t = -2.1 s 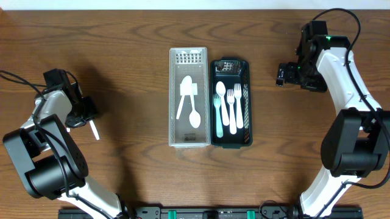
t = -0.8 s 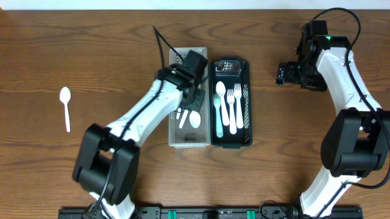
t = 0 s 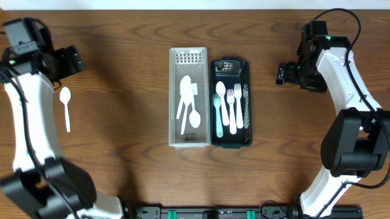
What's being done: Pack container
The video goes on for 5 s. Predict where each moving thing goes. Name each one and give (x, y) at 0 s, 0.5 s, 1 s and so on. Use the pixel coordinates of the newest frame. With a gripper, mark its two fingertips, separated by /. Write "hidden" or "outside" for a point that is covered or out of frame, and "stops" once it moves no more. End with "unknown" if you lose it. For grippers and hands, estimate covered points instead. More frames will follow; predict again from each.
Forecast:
white plastic spoon: (66, 109) (66, 109) (66, 109) (66, 109) (69, 107) (81, 94) (144, 88) (186, 100) (191, 106) stops
robot's left gripper: (45, 71)/(77, 60) (51, 101)/(76, 89) (54, 108)/(79, 96) (61, 109)/(78, 100) (70, 109)/(74, 107) (74, 105)/(75, 105) (146, 72)/(146, 72) (190, 95)/(193, 96) (164, 69)/(193, 76) (93, 46)/(126, 41) (89, 74)/(123, 68)
robot's right gripper: (281, 84)/(309, 89) (281, 84)/(309, 91) (281, 85)/(309, 92) (281, 86)/(309, 93) (281, 86)/(310, 93) (281, 86)/(310, 93) (281, 82)/(309, 89) (282, 80)/(311, 85) (284, 58)/(313, 63) (292, 41)/(323, 44) (306, 69)/(343, 74)

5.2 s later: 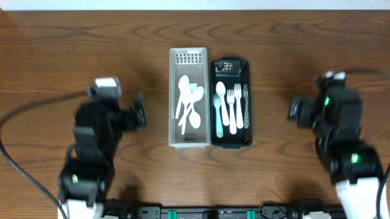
robot's left gripper: (104, 93)/(139, 93) (109, 112)/(143, 114) (109, 112)/(143, 114) (109, 112)/(143, 114) (109, 112)/(143, 114) (109, 112)/(143, 114) (109, 112)/(143, 114) (107, 121)/(141, 122) (90, 143)/(126, 140) (98, 126)/(131, 123) (97, 125)/(130, 122)
robot's right gripper: (295, 95)/(331, 98) (286, 142)/(319, 142) (286, 144)/(319, 145) (302, 150)/(338, 155) (301, 117)/(337, 121) (295, 120)/(329, 123) stops

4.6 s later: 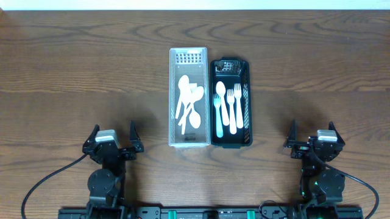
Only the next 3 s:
robot's left gripper: (99, 125)/(131, 122) (99, 124)/(132, 122) (96, 117)/(130, 116) (100, 121)/(133, 119) (106, 124)/(137, 122) stops

